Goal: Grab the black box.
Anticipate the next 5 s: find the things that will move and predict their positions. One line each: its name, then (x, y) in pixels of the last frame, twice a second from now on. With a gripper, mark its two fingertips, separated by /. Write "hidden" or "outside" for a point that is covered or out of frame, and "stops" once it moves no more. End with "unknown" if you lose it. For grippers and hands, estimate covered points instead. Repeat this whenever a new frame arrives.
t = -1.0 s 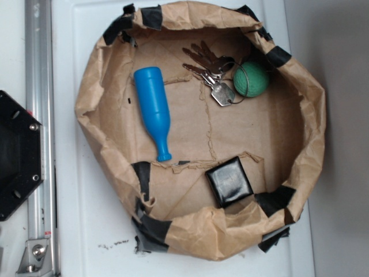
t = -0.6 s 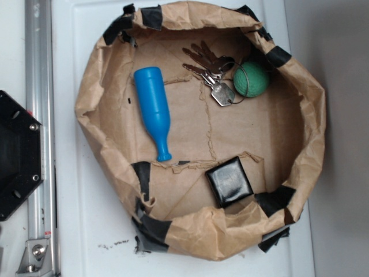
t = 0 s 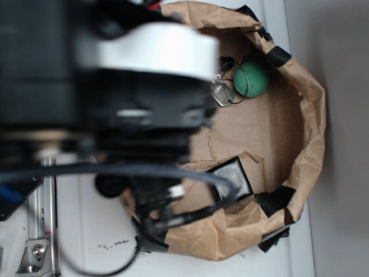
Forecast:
robot gripper: (153, 147)/(153, 63) (206, 138)/(206, 59) (210, 188)/(222, 113) (214, 173)/(232, 102) (218, 159)/(242, 91) (221, 144)/(252, 80) (217, 152)/(250, 92) (212, 165)/(246, 109) (213, 170)/(248, 118) (213, 167)/(247, 123) (210, 172)/(245, 131)

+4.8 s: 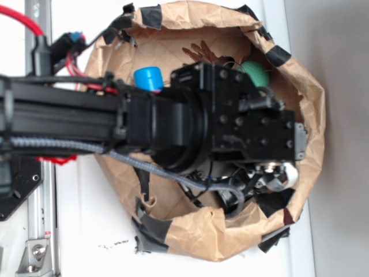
robot gripper: (210, 167)/(245, 127) (210, 178)/(244, 138) (210, 189)/(243, 149) (209, 194)/(240, 151) (214, 197)/(244, 157) (221, 196)/(248, 160) (217, 195)/(242, 160) (205, 196)/(231, 159) (208, 195)/(232, 162) (215, 194)/(236, 165) (213, 189)/(234, 162)

